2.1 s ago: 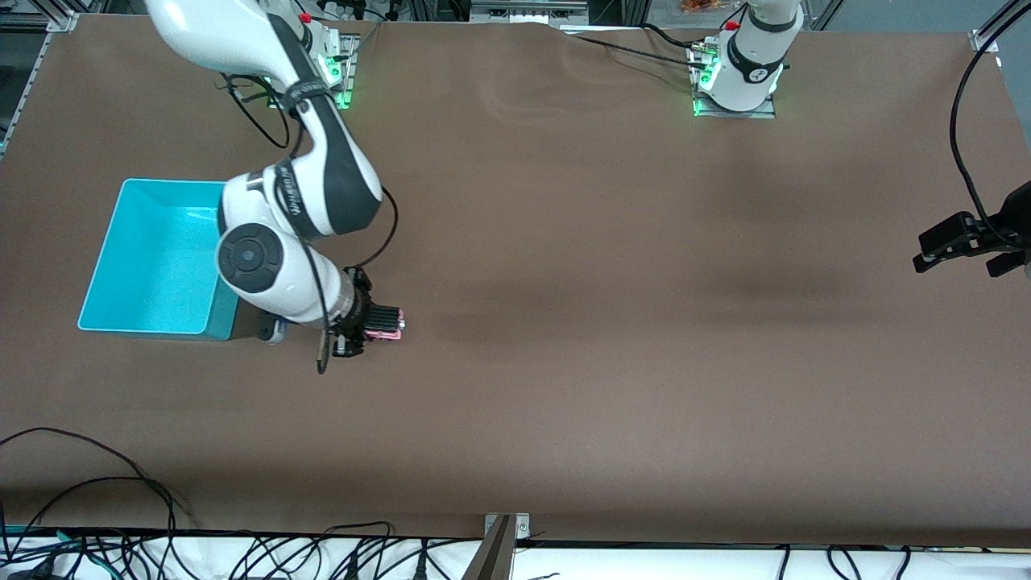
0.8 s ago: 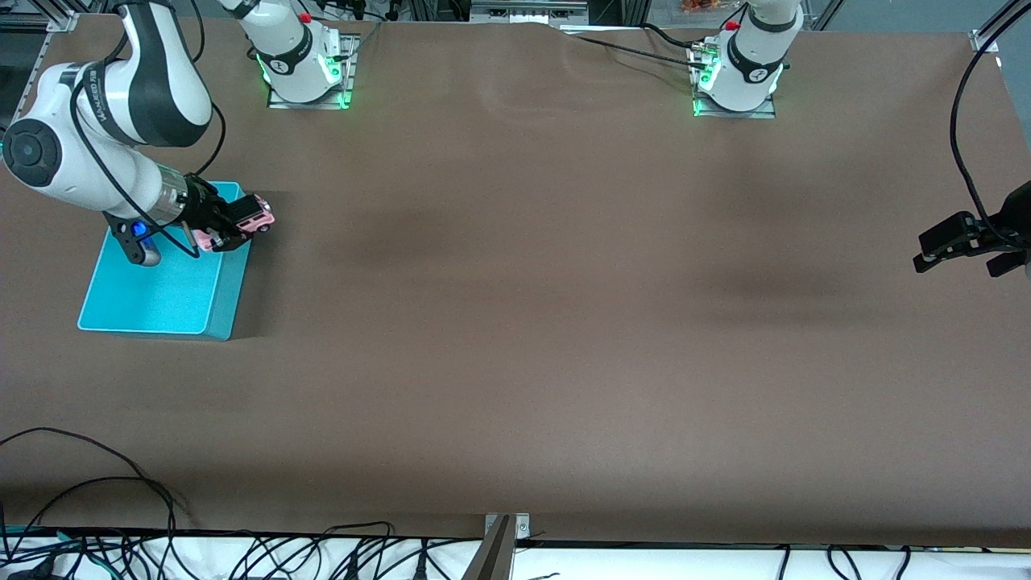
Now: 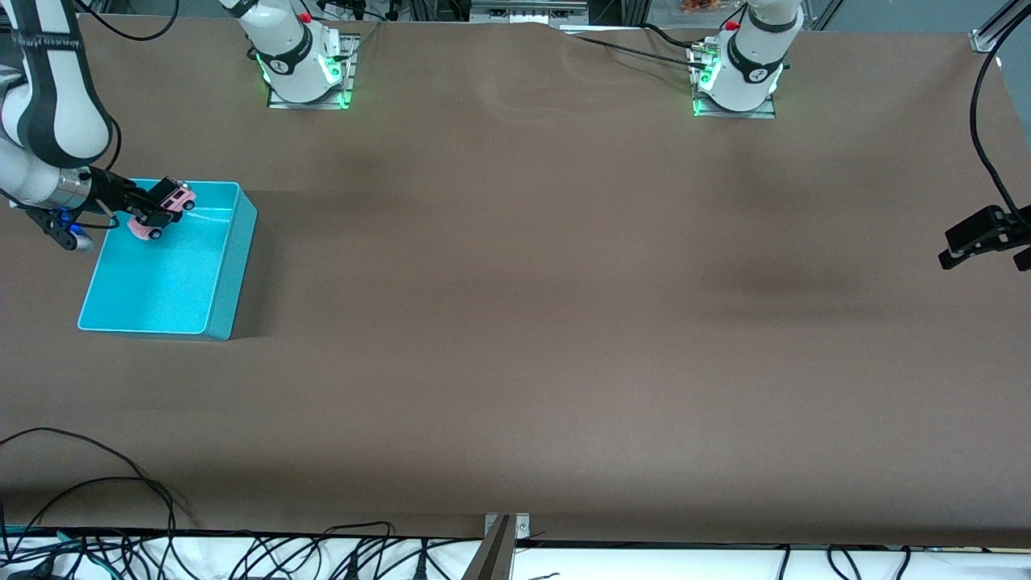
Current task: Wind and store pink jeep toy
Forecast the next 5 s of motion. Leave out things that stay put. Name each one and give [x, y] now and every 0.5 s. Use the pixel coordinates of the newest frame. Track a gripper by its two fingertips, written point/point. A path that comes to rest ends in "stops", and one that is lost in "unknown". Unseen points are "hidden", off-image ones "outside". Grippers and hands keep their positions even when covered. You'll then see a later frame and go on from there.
pink toy jeep with black roof: [161, 209] [177, 221] [185, 230] stops
robot's left gripper: [945, 262]/[1015, 263] [983, 262]/outside [1021, 254]/outside [947, 260]/[1011, 253] [928, 255]/[994, 250] [934, 248]/[1001, 244] [910, 227]/[974, 224] [886, 223]/[950, 223] stops
robot's right gripper: [160, 202]/[176, 216] [174, 212]/[190, 226] [183, 223]/[198, 237] [181, 214]/[201, 233] [156, 200]/[184, 225] [127, 190]/[160, 215] [156, 207]/[195, 230] [133, 191]/[180, 207] [57, 160]/[117, 168] [37, 160]/[100, 166] [39, 166]/[102, 175]

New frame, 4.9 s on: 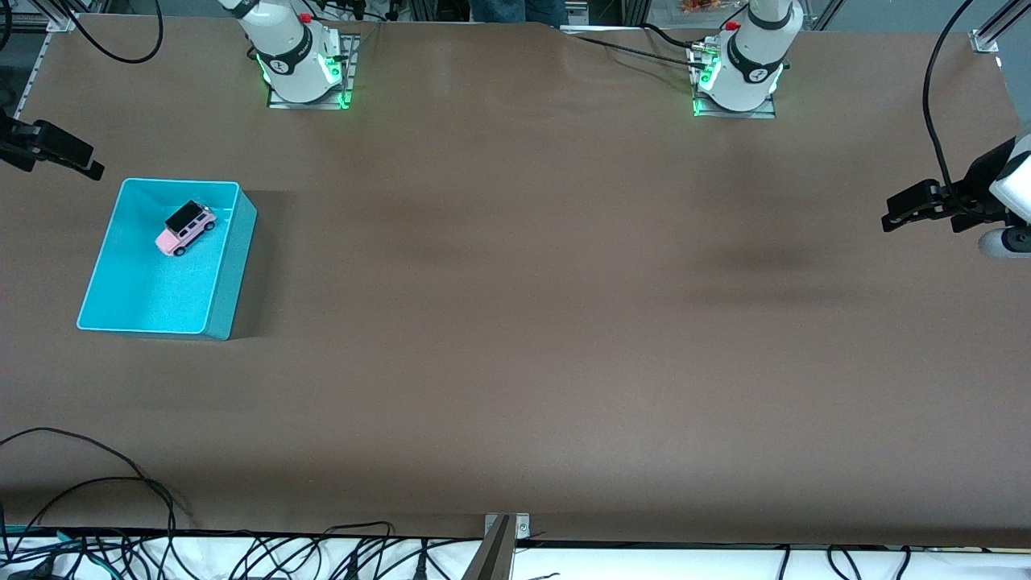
robot's right gripper: [35, 165]/[98, 174] [25, 167]/[88, 174] [33, 170]/[97, 174] [57, 178]/[120, 180] [64, 185]/[127, 185] [85, 205]/[146, 204] [79, 207]/[141, 205] [71, 204]/[133, 203] [55, 192]/[120, 192] stops

